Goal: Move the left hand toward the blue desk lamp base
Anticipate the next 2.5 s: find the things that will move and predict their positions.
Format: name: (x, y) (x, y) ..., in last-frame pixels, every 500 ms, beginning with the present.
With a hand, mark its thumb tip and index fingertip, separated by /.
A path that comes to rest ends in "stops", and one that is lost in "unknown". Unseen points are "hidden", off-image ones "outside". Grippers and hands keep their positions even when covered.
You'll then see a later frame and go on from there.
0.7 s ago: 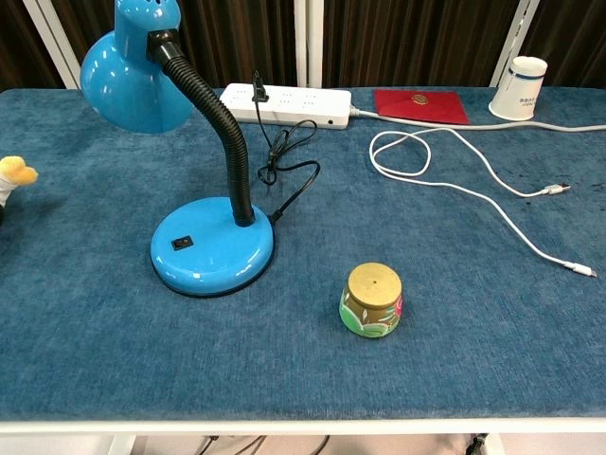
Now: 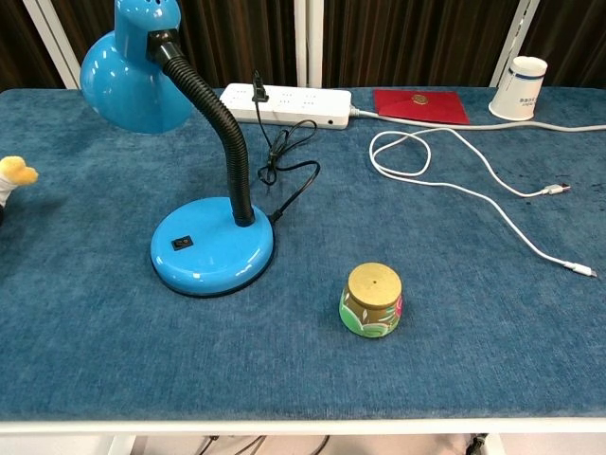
left robot hand: outside outside (44, 255)/(105, 160) (96, 280)/(157, 205) (110, 299)/(173, 228) (115, 308)/(182, 244)

